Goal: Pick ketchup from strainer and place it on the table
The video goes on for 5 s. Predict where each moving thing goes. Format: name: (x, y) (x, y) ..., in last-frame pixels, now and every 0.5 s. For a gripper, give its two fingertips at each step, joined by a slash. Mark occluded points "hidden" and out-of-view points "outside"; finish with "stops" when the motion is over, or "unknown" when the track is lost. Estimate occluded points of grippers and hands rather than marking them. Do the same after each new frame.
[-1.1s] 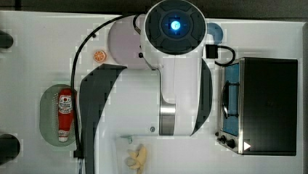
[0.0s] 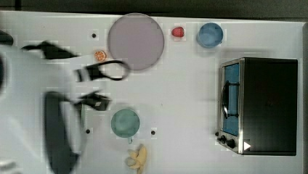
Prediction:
red ketchup bottle: hidden hidden (66, 113) (66, 113) (66, 113) (69, 113) (65, 113) (56, 108) (62, 88) (136, 57) hidden
gripper: (98, 101)/(67, 87) (55, 118)/(26, 114) (54, 114)/(27, 113) (72, 117)/(50, 115) (75, 112)/(54, 111) (78, 110)/(61, 109) (74, 110)/(59, 108) (57, 109)/(39, 105) (70, 87)/(51, 82) (158, 65)/(140, 59) (207, 82)/(191, 73)

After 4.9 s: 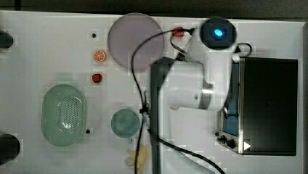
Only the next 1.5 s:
gripper: (203, 78)/(187, 70) (190, 89)/(176, 82) (168, 99)/(154, 95) (169, 101)/(150, 95)

